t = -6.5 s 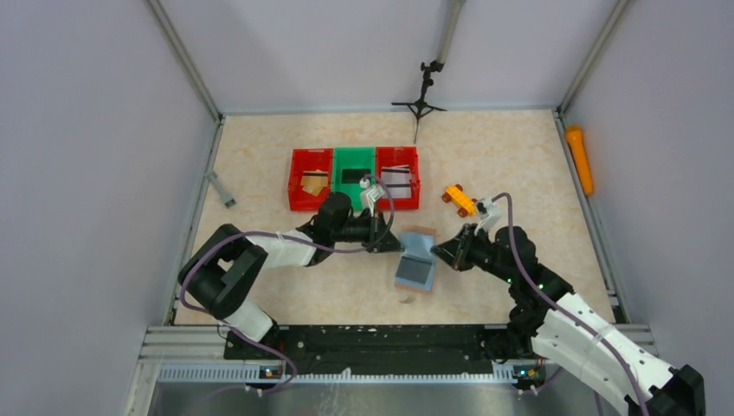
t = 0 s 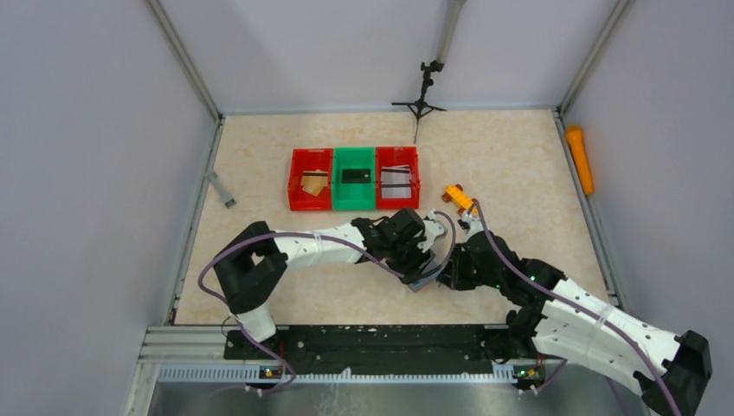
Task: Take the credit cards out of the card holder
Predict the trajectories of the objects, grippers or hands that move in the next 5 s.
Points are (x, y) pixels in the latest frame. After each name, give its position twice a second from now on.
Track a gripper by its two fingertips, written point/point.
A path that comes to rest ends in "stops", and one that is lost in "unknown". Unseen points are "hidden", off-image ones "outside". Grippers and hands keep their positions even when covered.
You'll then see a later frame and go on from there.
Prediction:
robot's left gripper: (408, 269)/(417, 281) (406, 271)/(418, 287) (401, 271)/(409, 280) (393, 266)/(407, 284) (398, 268)/(405, 288) (407, 269)/(407, 287) (411, 273)/(411, 290) stops
robot's right gripper: (438, 278)/(438, 278) (438, 278)/(438, 278) (440, 280)/(440, 280) (441, 278)/(441, 278) (442, 279)/(442, 279) (443, 277)/(443, 277) (443, 277)/(443, 277) (443, 277)/(443, 277) (442, 277)/(442, 277) (442, 278)/(442, 278) (434, 279)/(456, 280)

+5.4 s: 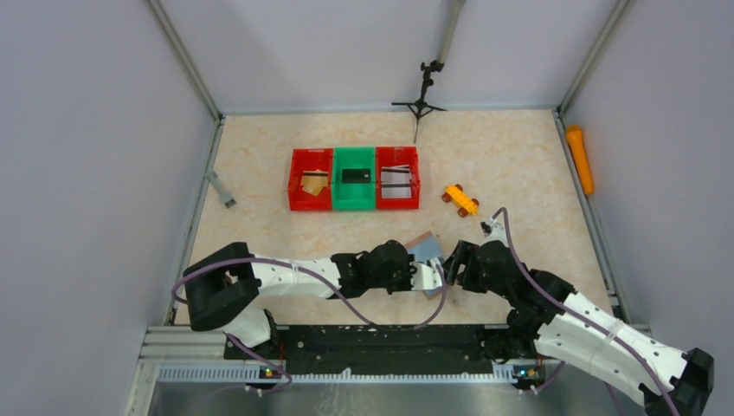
light blue folding card holder: (429, 263) (429, 261) (429, 258) (429, 256) (429, 253) (429, 251) (429, 248) (429, 246) (429, 243) stops
robot's left gripper: (415, 276)/(415, 276) (408, 244)/(415, 259) (390, 228)/(411, 247) (400, 245)/(417, 256) (411, 256)/(419, 261) (412, 265)/(412, 265) (401, 259)/(401, 259) (411, 242)/(411, 242) stops
robot's right gripper: (436, 271)/(456, 276) (445, 266)/(470, 280) (444, 273)/(465, 287) (442, 276)/(459, 287) (439, 274)/(454, 283) (440, 276)/(454, 282) (430, 264)/(443, 266) (423, 255)/(436, 257) (429, 251)/(442, 253) (433, 251)/(440, 252) (439, 248)/(443, 248)

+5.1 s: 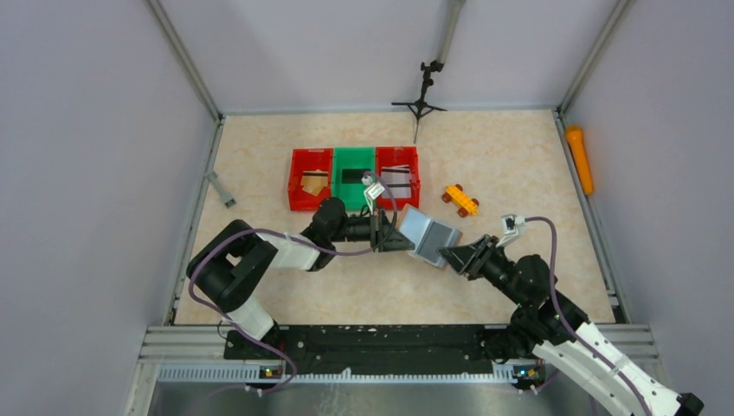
light blue folding card holder: (429, 238) (430, 240) (432, 244) (432, 248) (432, 252) (432, 255) (432, 253) (431, 250) stops
robot's left gripper: (415, 245)/(415, 245) (415, 247)/(415, 247) (417, 249)/(417, 249) (420, 254)/(420, 254) (419, 258)/(419, 258) (421, 262)/(421, 262) (422, 260)/(422, 260) stops
robot's right gripper: (439, 248)/(443, 248) (440, 246)/(442, 246) (439, 245)/(440, 245) (434, 246)/(438, 246) (430, 251)/(445, 252) (428, 253)/(448, 254) (434, 253)/(460, 255) (440, 251)/(463, 253) (437, 252)/(457, 255) (440, 252)/(454, 254) (432, 248)/(449, 250)

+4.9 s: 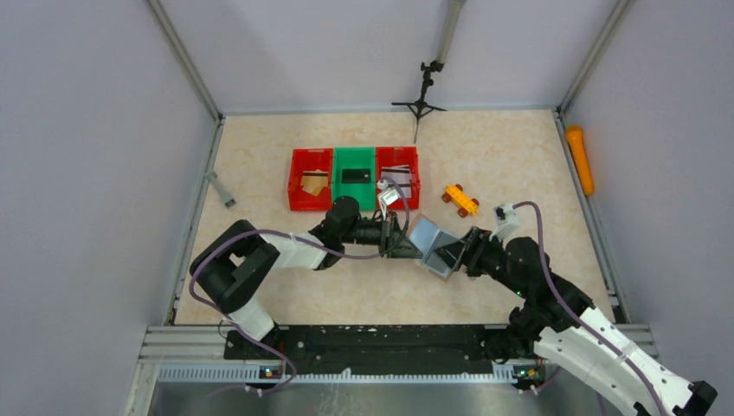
robot's right gripper: (435, 249)/(449, 250) (429, 245)/(443, 246) (425, 245)/(438, 245) (427, 244)/(434, 243) (426, 245)/(433, 244) (425, 248)/(437, 249) (419, 248)/(428, 251) (427, 250)/(430, 253) (431, 250)/(432, 252) (433, 245)/(433, 247) (431, 242)/(433, 245)

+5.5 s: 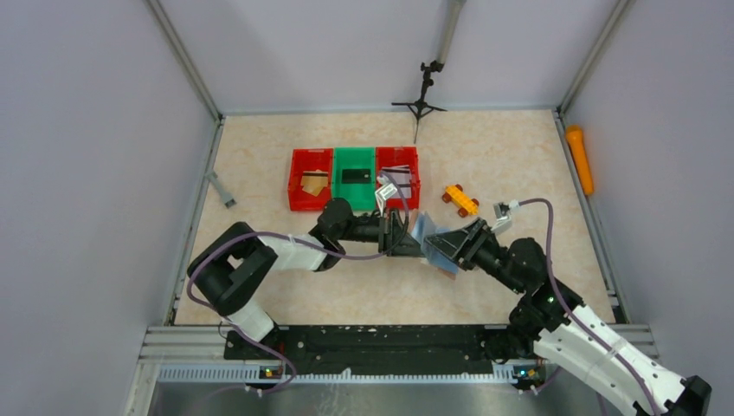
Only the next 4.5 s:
light blue folding card holder: (436, 245) (443, 266) (440, 274) (434, 278) (434, 279) (437, 273) (439, 267) (439, 263) stops
robot's left gripper: (427, 252)/(427, 252) (436, 275)/(436, 275) (427, 290)/(428, 291) (413, 290)/(425, 297) (417, 283)/(419, 283) (416, 275)/(417, 275) (421, 264)/(421, 264) stops
robot's right gripper: (426, 237)/(431, 242) (430, 257)/(440, 261) (431, 280)/(439, 283) (426, 280)/(433, 283) (426, 279)/(433, 281) (429, 273)/(437, 275) (433, 264)/(437, 265) stops

